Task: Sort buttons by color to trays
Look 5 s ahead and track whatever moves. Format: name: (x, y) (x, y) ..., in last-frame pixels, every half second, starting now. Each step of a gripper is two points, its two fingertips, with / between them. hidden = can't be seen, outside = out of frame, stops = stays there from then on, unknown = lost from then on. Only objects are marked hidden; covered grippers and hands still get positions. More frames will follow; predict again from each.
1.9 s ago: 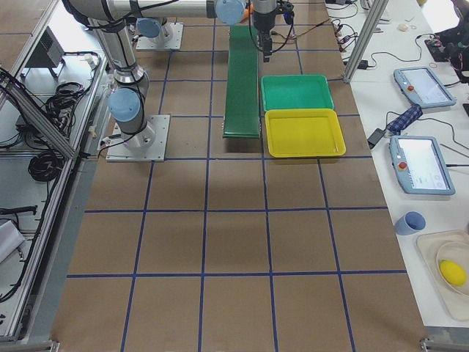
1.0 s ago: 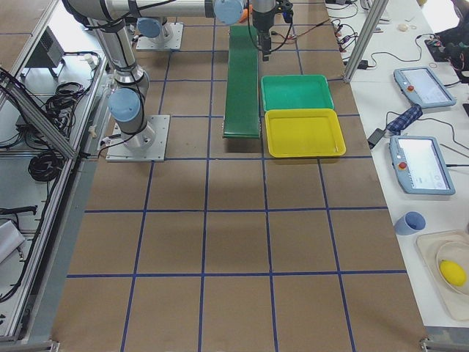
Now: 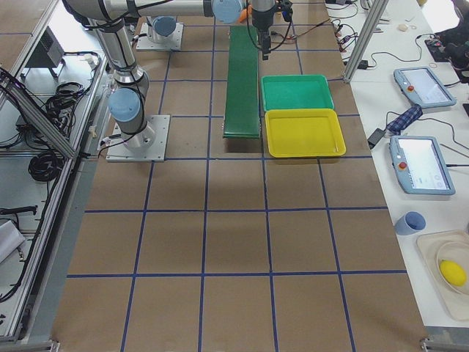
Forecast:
plain orange cylinder: (245, 15) (244, 15) (243, 15) (242, 14) (241, 13) (240, 13) (242, 22) (244, 30) (244, 33) (245, 36) (245, 38)
robot's left gripper: outside (249, 4)/(254, 10) (242, 13)/(248, 19) (239, 16)/(244, 21) (240, 15)/(243, 18) (240, 17)/(246, 20) (243, 27)/(250, 29) (241, 32)/(248, 34) (239, 31)/(249, 35) (236, 16)/(248, 22) outside/(248, 6)

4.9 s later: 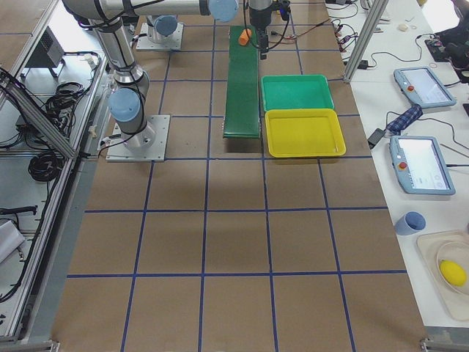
plain orange cylinder: (245, 37) (245, 39) (245, 41) (245, 43) (245, 45) (245, 47) (245, 50) (244, 52) (244, 54) (244, 56) (243, 58)
robot's left gripper: (238, 1)/(247, 7) outside/(257, 3) (252, 1)/(258, 8) (251, 4)/(257, 11) (251, 9)/(256, 14) (251, 10)/(254, 14) (249, 11)/(252, 14) (247, 7)/(251, 10) (244, 6)/(251, 9) (242, 23)/(250, 27) (239, 30)/(247, 33)

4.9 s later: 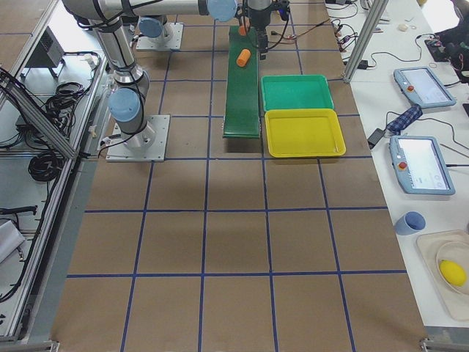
plain orange cylinder: (243, 58) (243, 60) (243, 63) (243, 65) (243, 67) (243, 70) (243, 72) (243, 74) (243, 76) (243, 79) (243, 81)
orange cylinder with white print: (243, 29) (243, 32) (243, 35) (242, 37) (241, 39) (241, 41) (243, 45) (245, 46) (245, 48) (245, 51) (244, 53)
robot's left gripper: (239, 29)/(247, 33) (238, 28)/(250, 33) (238, 9)/(251, 15) outside/(249, 1) outside/(246, 2) outside/(246, 5) (239, 1)/(246, 7) outside/(246, 6) (239, 4)/(246, 10) (240, 7)/(248, 12) (243, 8)/(246, 11)
robot's right gripper: (259, 45)/(263, 59) (259, 45)/(263, 59) (259, 45)/(263, 59) (258, 43)/(261, 57) (250, 43)/(253, 57) (246, 43)/(250, 57) (237, 33)/(244, 46) (232, 30)/(244, 41) (231, 36)/(247, 43) (234, 49)/(255, 54) (238, 63)/(260, 67)

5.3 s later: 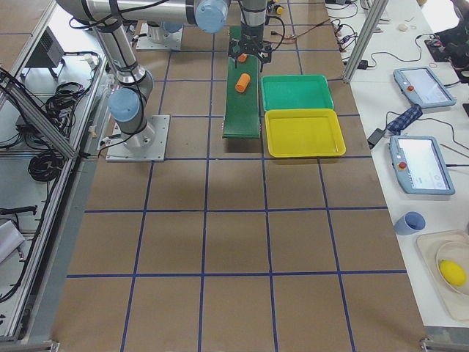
plain orange cylinder: (243, 83) (243, 86) (243, 88) (243, 90) (242, 93) (242, 96) (242, 98) (242, 101) (243, 103) (243, 105) (242, 107)
robot's left gripper: (243, 6)/(246, 8) (244, 9)/(248, 10) (244, 25)/(249, 27) (243, 34)/(248, 35) (241, 36)/(246, 38) (239, 24)/(253, 29) (242, 6)/(254, 12) (246, 2)/(255, 8) (251, 4)/(256, 10) (255, 5)/(262, 10) (256, 12)/(265, 16)
robot's right gripper: (238, 67)/(261, 71) (236, 69)/(259, 73) (236, 81)/(257, 87) (230, 87)/(249, 89) (229, 100)/(248, 100) stops

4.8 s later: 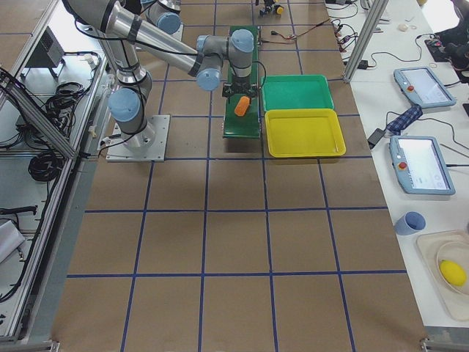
plain orange cylinder: (243, 106) (242, 109) (242, 112) (242, 115) (242, 118) (242, 120) (242, 123) (240, 130) (235, 143) (230, 155) (226, 163)
black push button with green cap: (265, 11) (265, 11) (264, 11) (259, 14) (253, 17) (250, 20) (249, 23) (248, 25) hidden hidden hidden
robot's left gripper: (256, 9)/(264, 15) (256, 12)/(266, 17) (259, 15)/(263, 17) (256, 10)/(261, 12) (247, 15)/(253, 17) (244, 25)/(250, 27) (243, 28)/(249, 31) (242, 30)/(248, 33) (238, 35)/(244, 38) (238, 29)/(251, 33) (241, 10)/(253, 15)

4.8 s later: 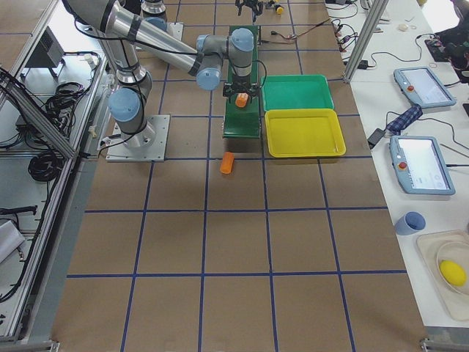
orange cylinder with white print: (242, 99) (242, 101) (243, 103) (243, 105) (243, 108) (242, 111) (242, 114) (242, 116) (242, 119) (242, 122) (242, 124)
small black push button: (269, 4) (269, 4) (269, 4) (269, 4) (269, 4) (269, 4) (266, 3) (263, 2) (258, 7) (252, 14) (246, 20)
robot's left gripper: (239, 18)/(253, 24) outside/(256, 4) outside outside/(264, 2) (268, 1)/(266, 7) (269, 6)/(267, 11) (267, 8)/(266, 10) (263, 5)/(263, 7) (253, 4)/(256, 6) (243, 16)/(248, 18) (240, 31)/(246, 32)

